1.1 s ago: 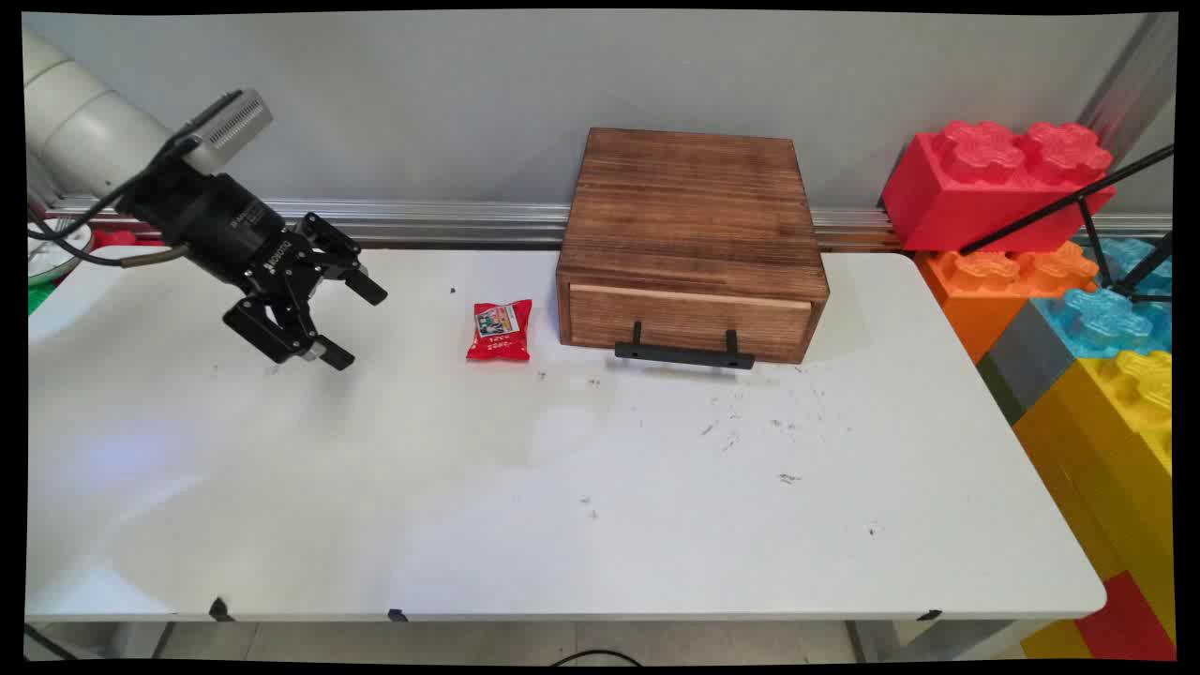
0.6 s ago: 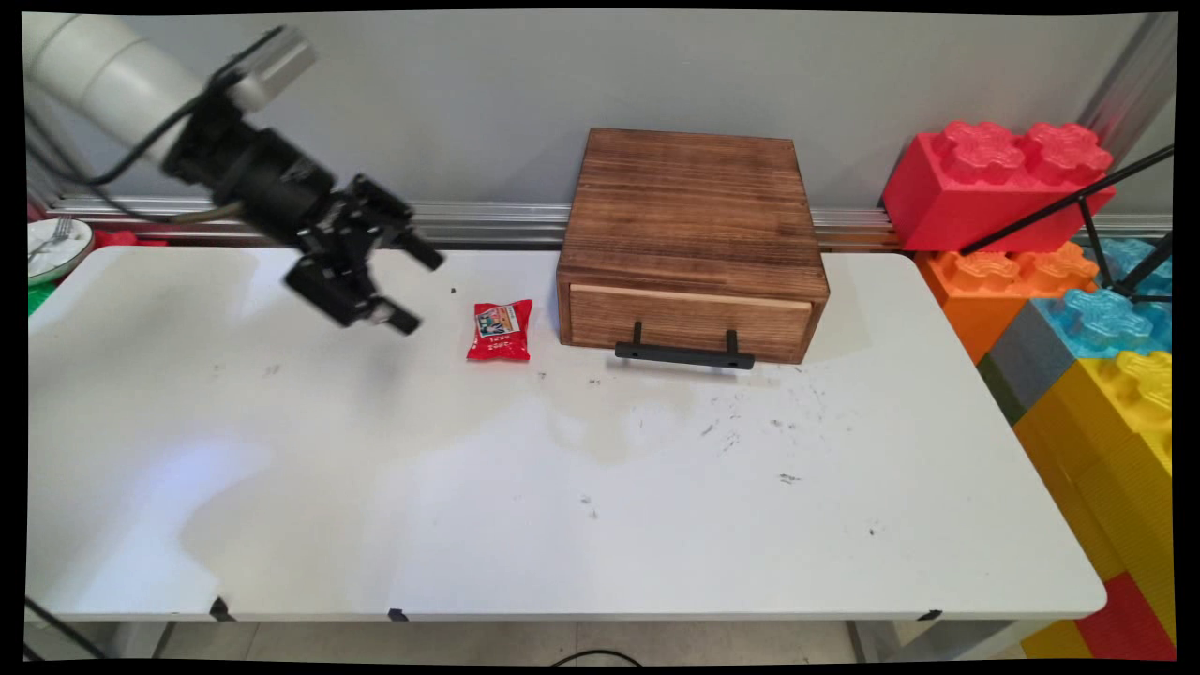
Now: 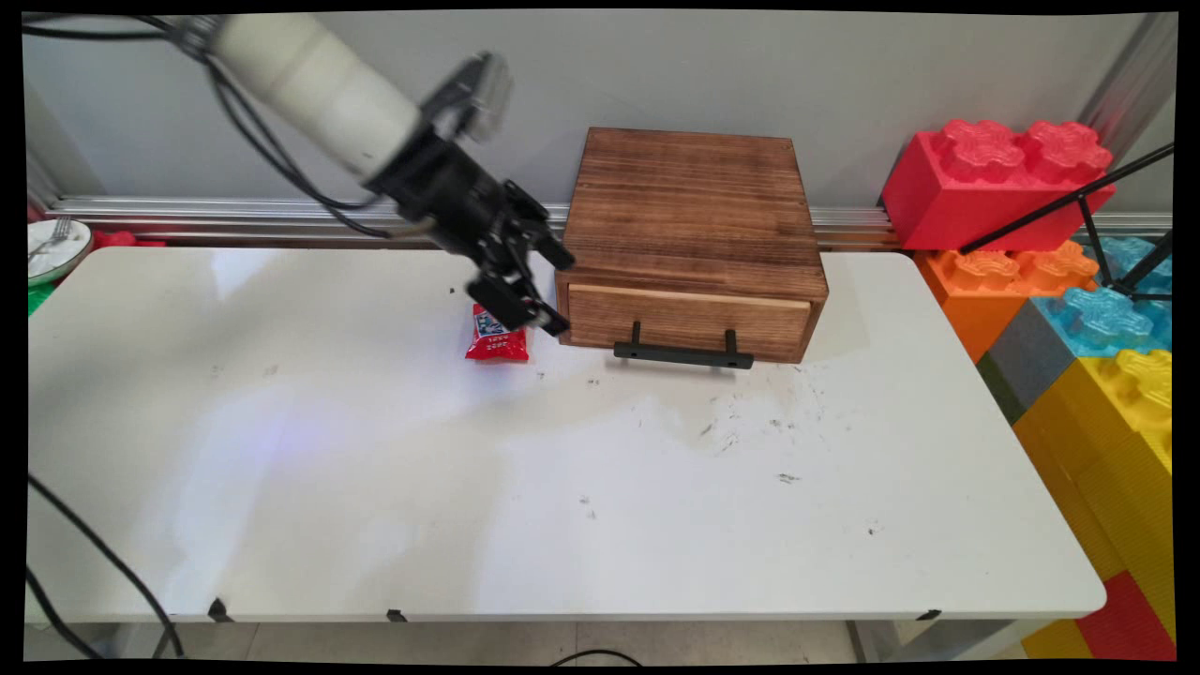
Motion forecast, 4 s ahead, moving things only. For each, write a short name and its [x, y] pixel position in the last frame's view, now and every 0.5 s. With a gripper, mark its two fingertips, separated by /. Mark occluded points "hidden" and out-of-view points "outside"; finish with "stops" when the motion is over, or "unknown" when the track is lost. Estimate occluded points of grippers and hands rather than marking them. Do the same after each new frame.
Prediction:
wooden drawer with black handle: [686, 324] [686, 324] [686, 324] [686, 324] [686, 324] [686, 327] [688, 336] [690, 352] [694, 377]
blue snack packet: hidden hidden hidden hidden hidden hidden hidden [673, 301] [675, 337]
black robot gripper: [563, 328]/[570, 261] [602, 350]/[607, 285] [642, 372]/[643, 309] [664, 390]/[663, 327] [674, 405]/[671, 341] [679, 419]/[676, 353] [681, 441]/[675, 371] [672, 480]/[669, 406] [660, 536]/[658, 456]

